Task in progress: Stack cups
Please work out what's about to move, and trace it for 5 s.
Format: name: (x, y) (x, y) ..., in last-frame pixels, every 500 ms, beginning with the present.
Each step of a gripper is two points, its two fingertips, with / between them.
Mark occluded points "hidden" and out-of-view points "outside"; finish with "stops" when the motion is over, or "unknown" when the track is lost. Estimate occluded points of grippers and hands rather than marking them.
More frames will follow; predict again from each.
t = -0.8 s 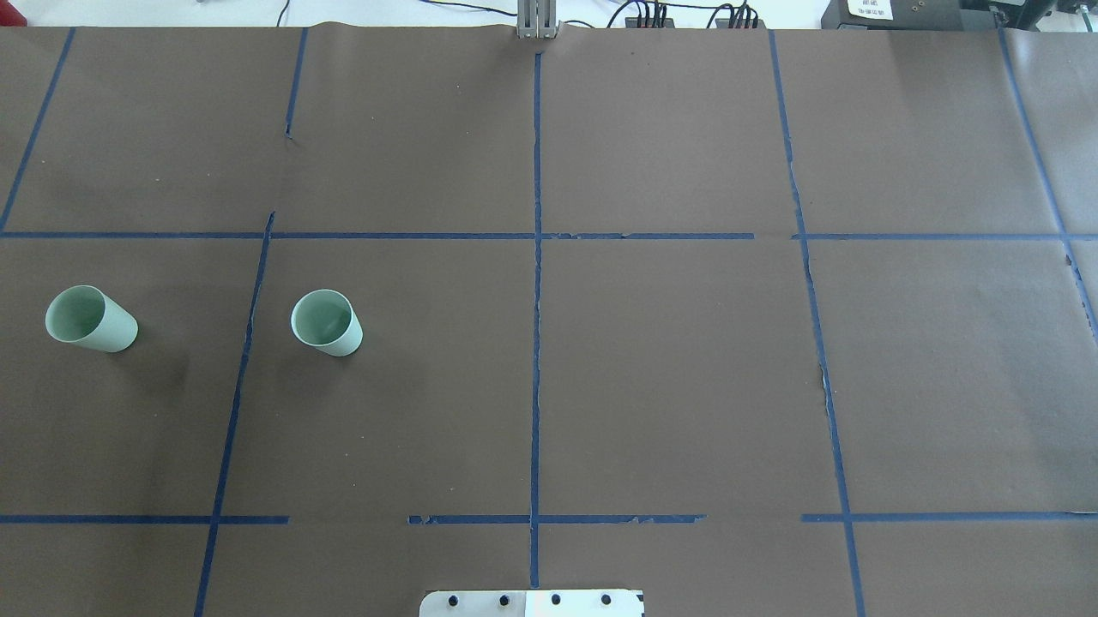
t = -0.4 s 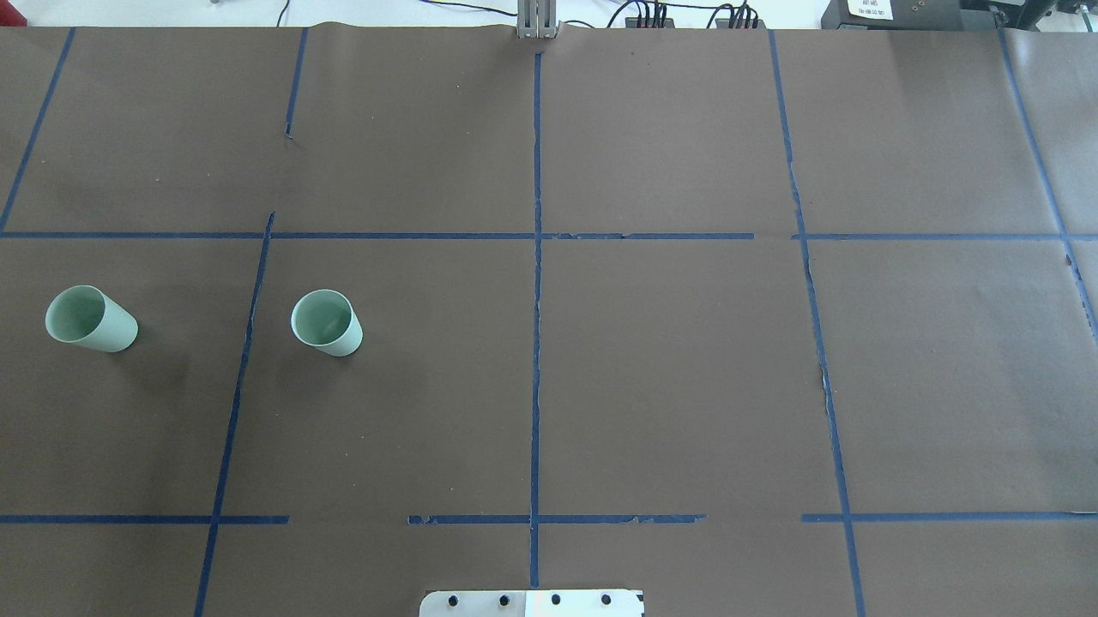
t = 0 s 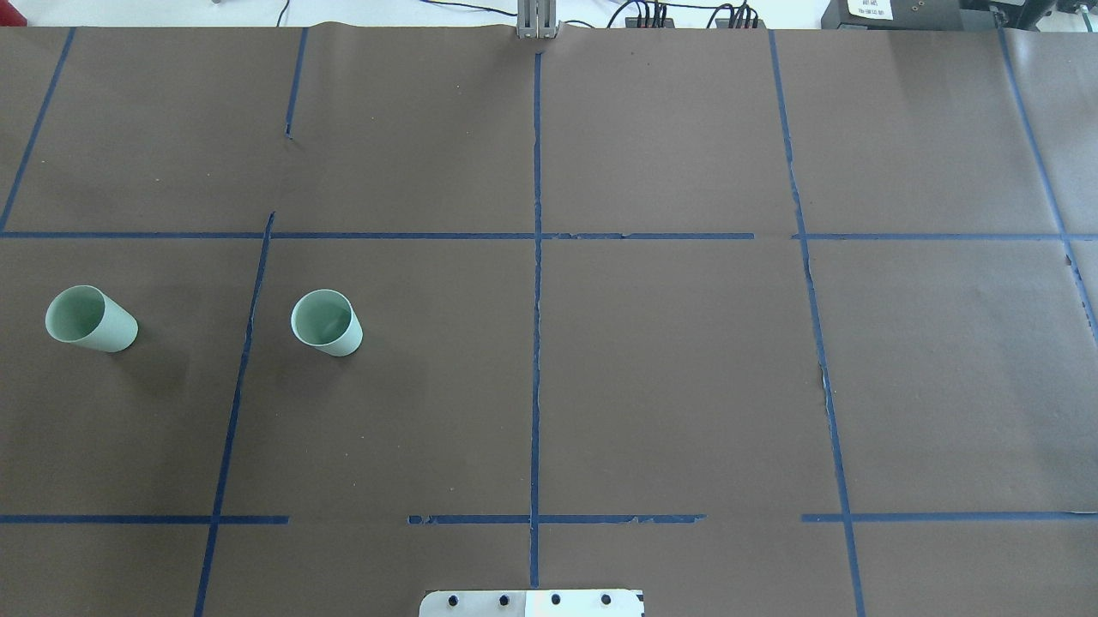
light green cup: (91, 319) (91, 319) (91, 319) (91, 319) (91, 319) (91, 319) (94, 310) (85, 287) (140, 263) (253, 275) (289, 288)
robot's left gripper: outside outside outside outside/(54, 298) (15, 322)/(79, 320) (41, 330)/(85, 329) (73, 319)/(75, 319) (60, 298)/(62, 298) (113, 276)/(115, 275) (227, 290)/(230, 289) (265, 304)/(268, 304)

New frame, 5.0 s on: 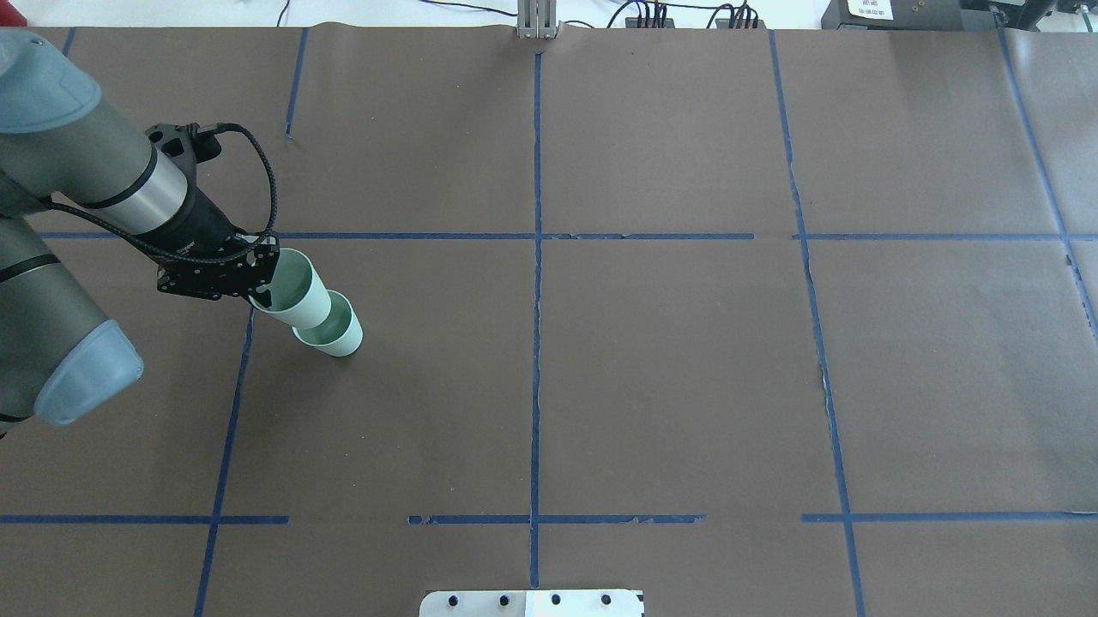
light green cup: (288, 288) (296, 294) (306, 302) (315, 310) stops
robot's left gripper: (264, 303)/(266, 302) (272, 310)/(275, 309) (280, 307)/(282, 306) (281, 306)/(284, 305) (244, 298)/(300, 283) (141, 194)/(214, 168) outside/(60, 146) outside outside outside outside

